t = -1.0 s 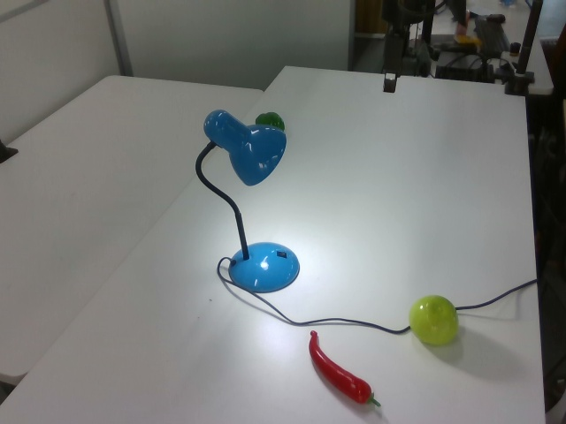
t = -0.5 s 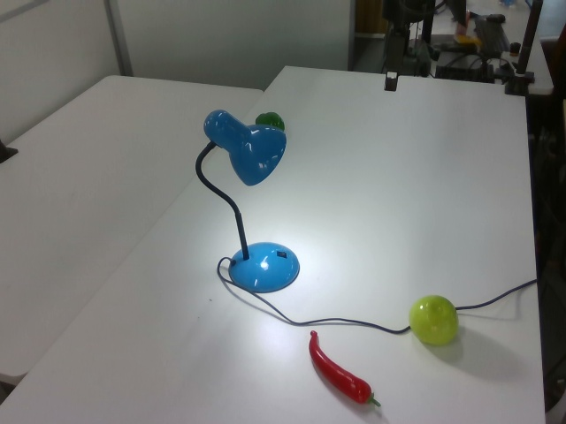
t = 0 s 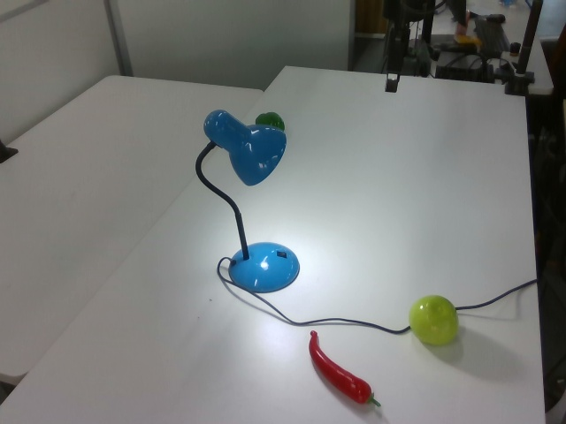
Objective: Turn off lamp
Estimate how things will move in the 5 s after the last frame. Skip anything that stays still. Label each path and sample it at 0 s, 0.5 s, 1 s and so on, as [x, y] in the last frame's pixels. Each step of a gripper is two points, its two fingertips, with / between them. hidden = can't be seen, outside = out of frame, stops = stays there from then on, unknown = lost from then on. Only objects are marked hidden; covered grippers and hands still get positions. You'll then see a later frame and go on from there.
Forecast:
gripper: [393, 82]/[391, 91] [392, 89]/[392, 89] [393, 96]/[393, 96] [389, 117]/[389, 117] [368, 156]/[368, 156] [352, 183]/[352, 183] [332, 209]/[332, 209] [316, 227]/[316, 227] [302, 227]/[302, 227] [287, 227]/[287, 227] [284, 239]/[284, 239]

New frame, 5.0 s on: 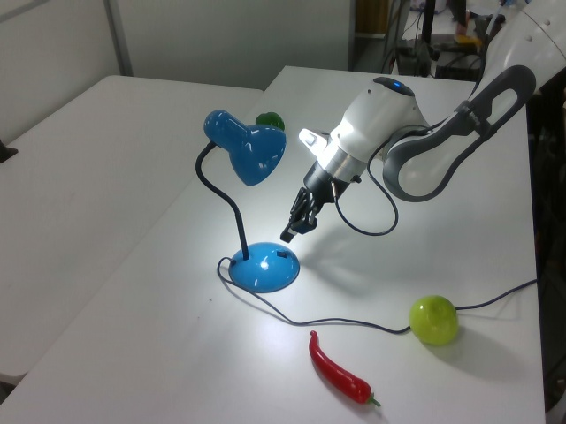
gripper: [284, 239]/[284, 239] [284, 247]/[284, 247] [283, 249]/[283, 250] [283, 252]/[283, 253] [283, 253]/[283, 253] [284, 255]/[284, 255] [286, 255]/[286, 256] [318, 248]/[318, 250] [364, 200]/[367, 214] [401, 116]/[402, 132] [408, 81]/[400, 95]

